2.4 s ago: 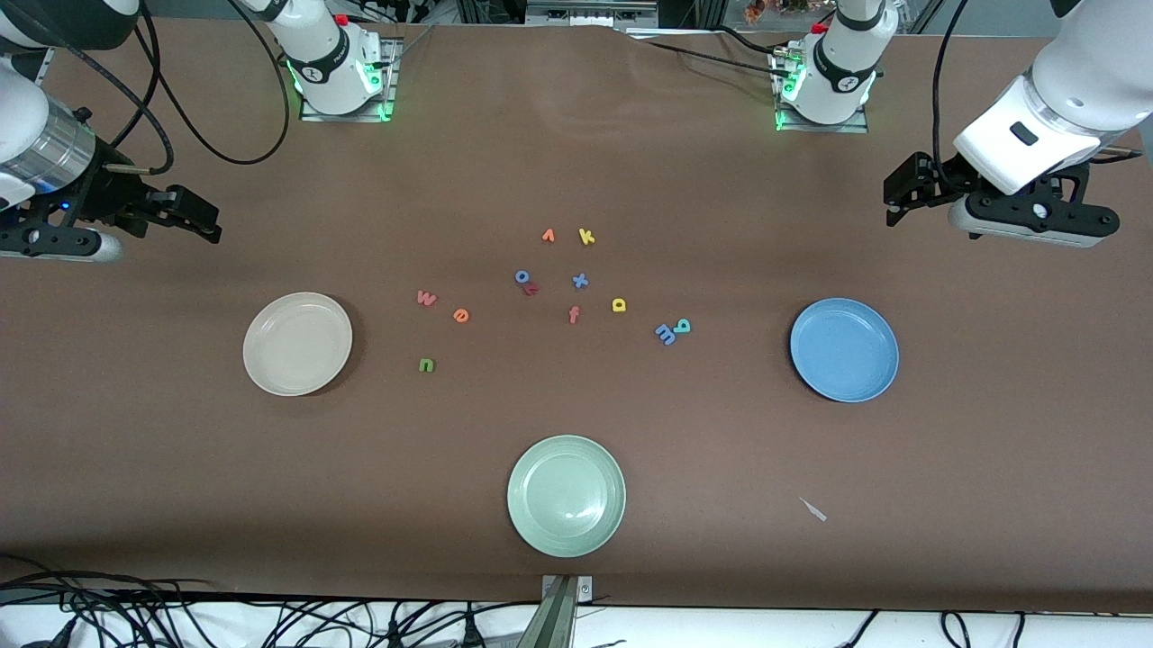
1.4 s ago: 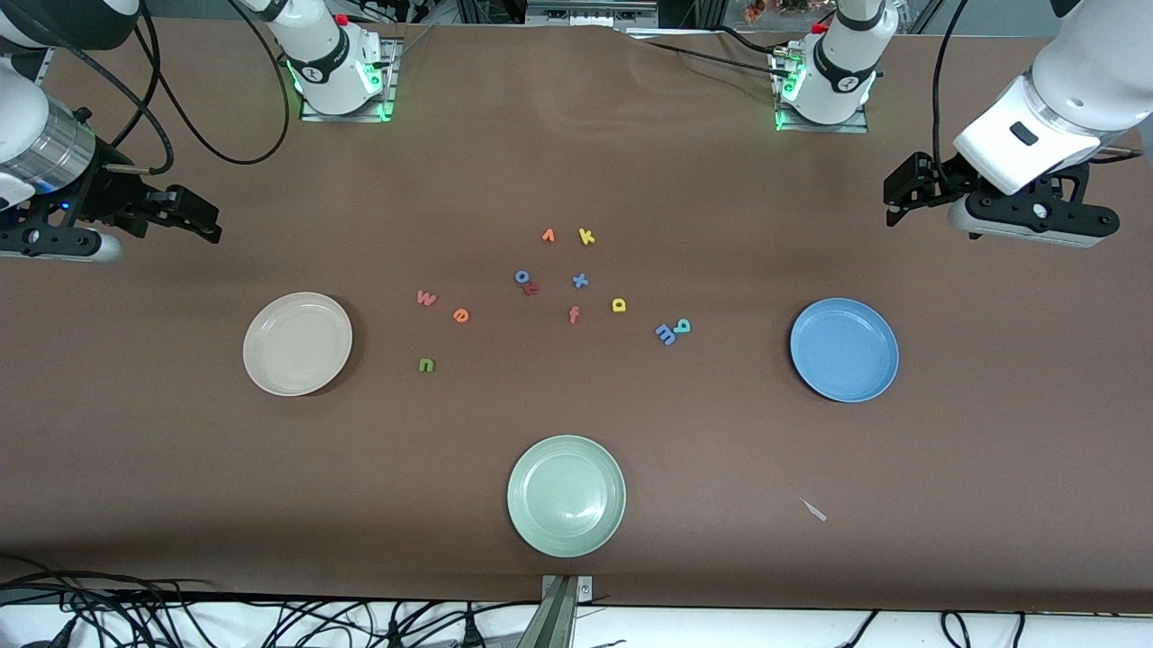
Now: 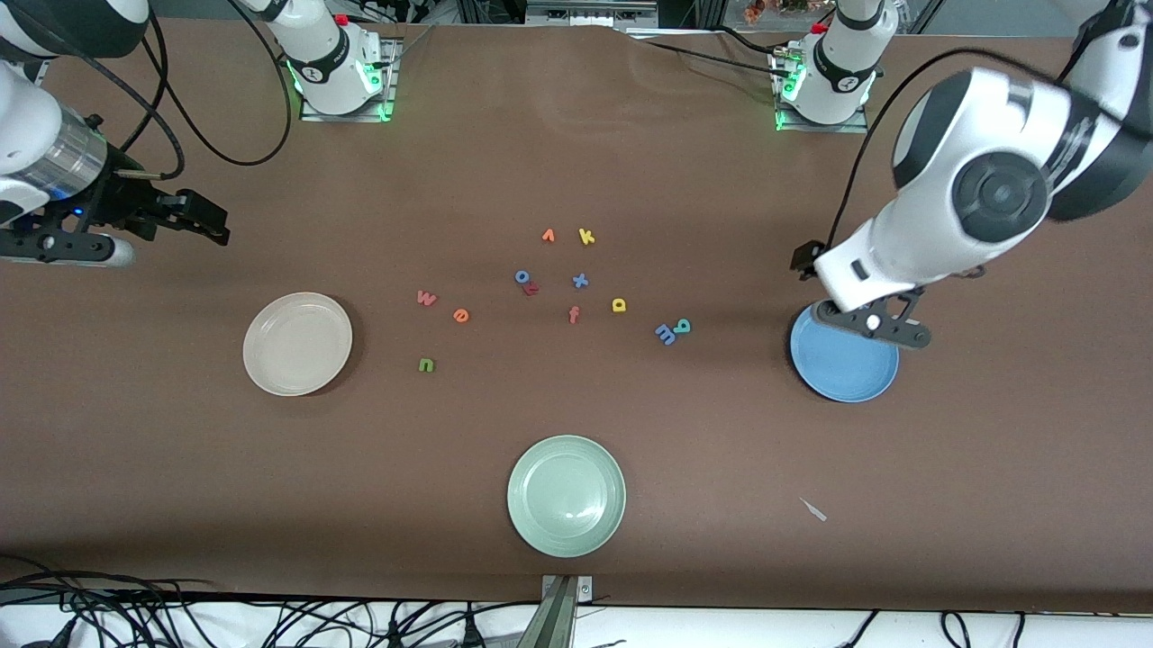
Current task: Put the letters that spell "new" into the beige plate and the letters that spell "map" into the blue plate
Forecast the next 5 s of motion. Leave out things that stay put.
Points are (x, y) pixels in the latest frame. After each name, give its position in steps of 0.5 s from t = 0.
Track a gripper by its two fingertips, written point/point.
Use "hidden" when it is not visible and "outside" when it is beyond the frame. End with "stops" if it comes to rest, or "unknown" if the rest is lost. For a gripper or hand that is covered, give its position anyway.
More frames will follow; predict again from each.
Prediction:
robot's left gripper: (804, 275)/(866, 292) (710, 308)/(764, 296) (660, 325)/(706, 303) (642, 327)/(669, 306) (646, 335)/(669, 317) (647, 338)/(668, 321) (651, 336)/(661, 328) (652, 340)/(662, 331) (687, 339)/(699, 332) (764, 338)/(779, 336) (812, 329)/(826, 328)
robot's right gripper: (158, 236)/(224, 240) (233, 251)/(297, 247) (306, 282)/(365, 271) (343, 305)/(394, 284) (367, 314)/(407, 284) (399, 311)/(433, 279) (406, 316)/(435, 281) (412, 313)/(431, 285) (416, 309)/(430, 289) stops

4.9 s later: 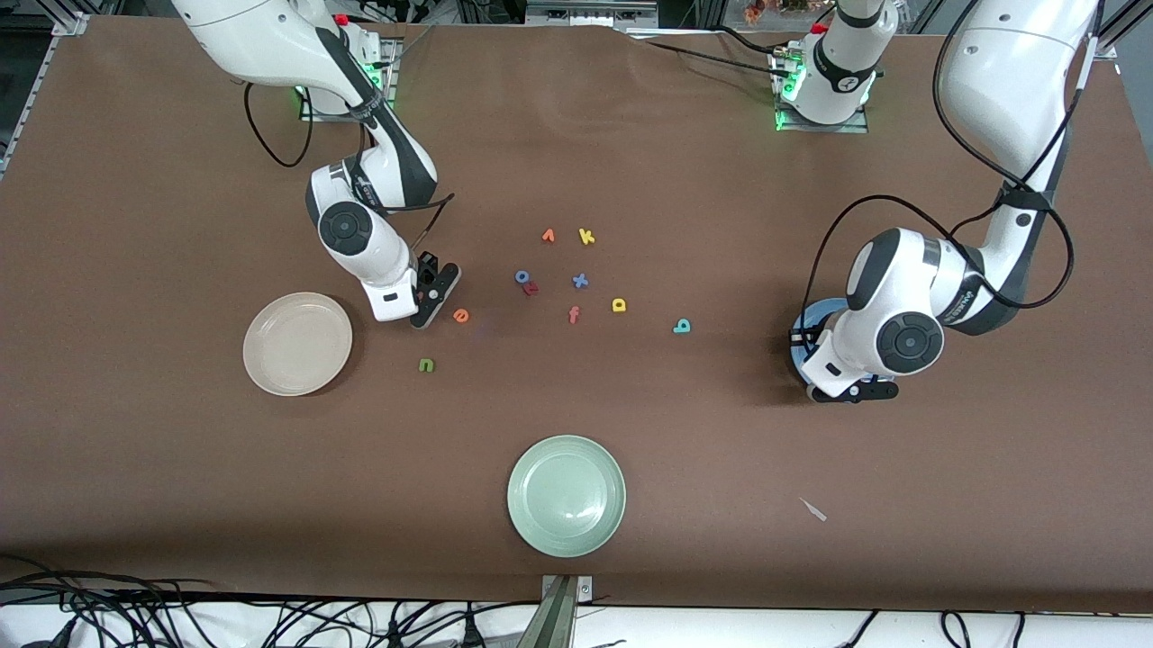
robot's left gripper: (807, 333)/(821, 332) (823, 321)/(838, 321) (801, 327)/(846, 329) (742, 323)/(794, 326) (677, 320)/(727, 322) (644, 308)/(691, 320) (659, 325)/(702, 332) (665, 328)/(700, 332) (668, 328)/(700, 330) (670, 329)/(696, 331) (672, 332)/(688, 332)
robot's right gripper: (421, 306)/(428, 295) (397, 317)/(406, 306) (341, 335)/(352, 326) (298, 348)/(311, 341) (287, 356)/(323, 344) (322, 355)/(370, 352) (373, 353)/(418, 360) (405, 353)/(448, 364) (413, 353)/(447, 362) (416, 356)/(441, 362) (418, 358)/(435, 362)

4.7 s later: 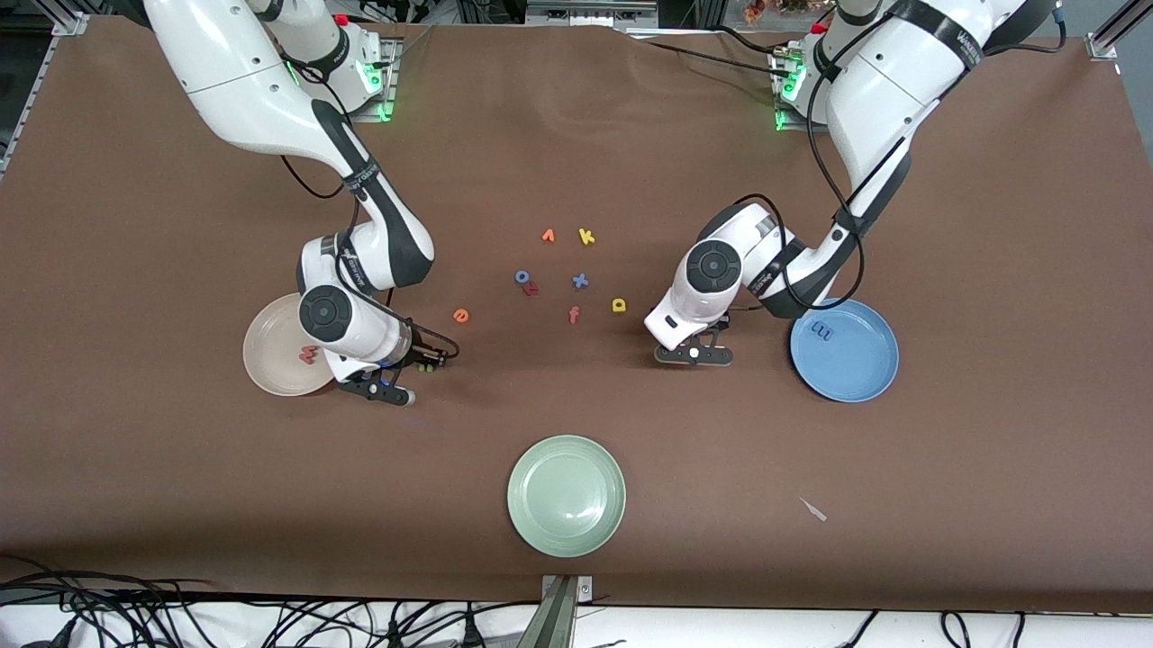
green letter n: (425, 365) (425, 367) (424, 368) (423, 369) (405, 367) (358, 352) (330, 340) (330, 340) hidden (330, 340) (330, 340)
robot's left gripper: (671, 330)/(693, 331) (672, 333)/(689, 334) (696, 330)/(713, 333) (793, 355)/(810, 363) (838, 340)/(854, 349) (814, 336)/(852, 360) (750, 315)/(795, 345) (657, 290)/(707, 305) (610, 293)/(657, 302) (599, 296)/(639, 298) (606, 308)/(638, 310)
robot's right gripper: (416, 356)/(439, 362) (418, 358)/(435, 362) (419, 359)/(433, 362) (420, 361)/(432, 365) (401, 360)/(414, 362) (354, 347)/(367, 346) (313, 341)/(328, 337) (303, 341)/(348, 333) (370, 322)/(416, 327) (413, 314)/(457, 326) (431, 309)/(473, 321)

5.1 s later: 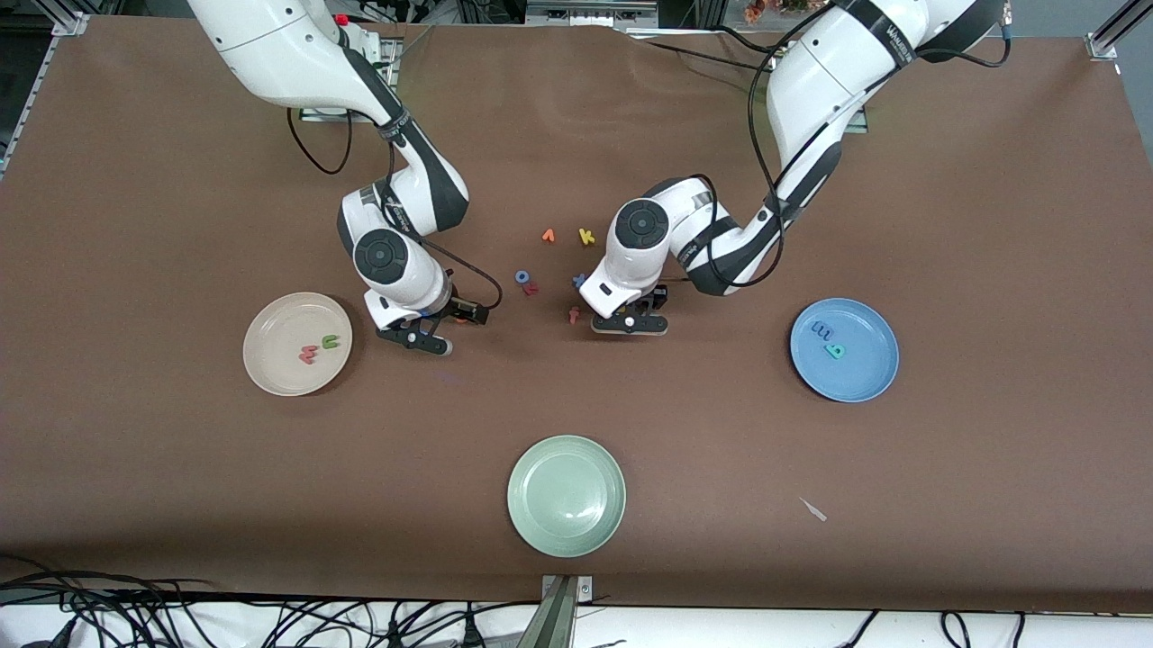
robot's left gripper: (605, 308)/(638, 310) (613, 310)/(629, 310) (624, 314)/(638, 314) (709, 328)/(724, 332) (794, 343)/(808, 350) (817, 326)/(831, 333) (811, 326)/(845, 343) (806, 330)/(860, 356) (849, 325)/(917, 350) (888, 288)/(970, 307) (904, 294)/(984, 309)
robot's right gripper: (434, 308)/(475, 320) (442, 311)/(474, 320) (449, 313)/(469, 319) (452, 315)/(466, 318) (443, 320)/(457, 323) (373, 328)/(389, 327) (323, 335)/(339, 333) (309, 339)/(351, 335) (323, 330)/(374, 328) (330, 311)/(384, 310) (301, 298)/(361, 296)

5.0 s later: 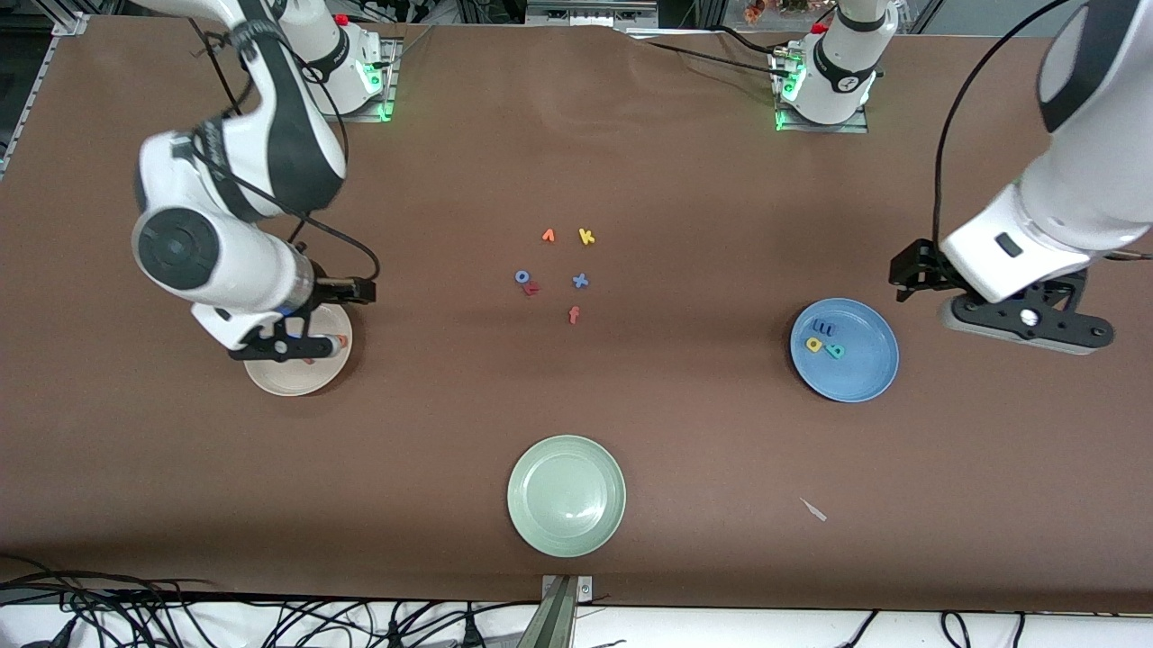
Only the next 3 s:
robot's left gripper: (901, 293)/(981, 309) (922, 302)/(994, 311) (920, 252)/(992, 258) (913, 237)/(984, 243) stops
robot's right gripper: (305, 300)/(364, 298) (227, 256)/(291, 245) (155, 202)/(223, 197) (146, 203)/(214, 201) (142, 225)/(212, 222) (135, 232)/(206, 230) (135, 236)/(206, 233)

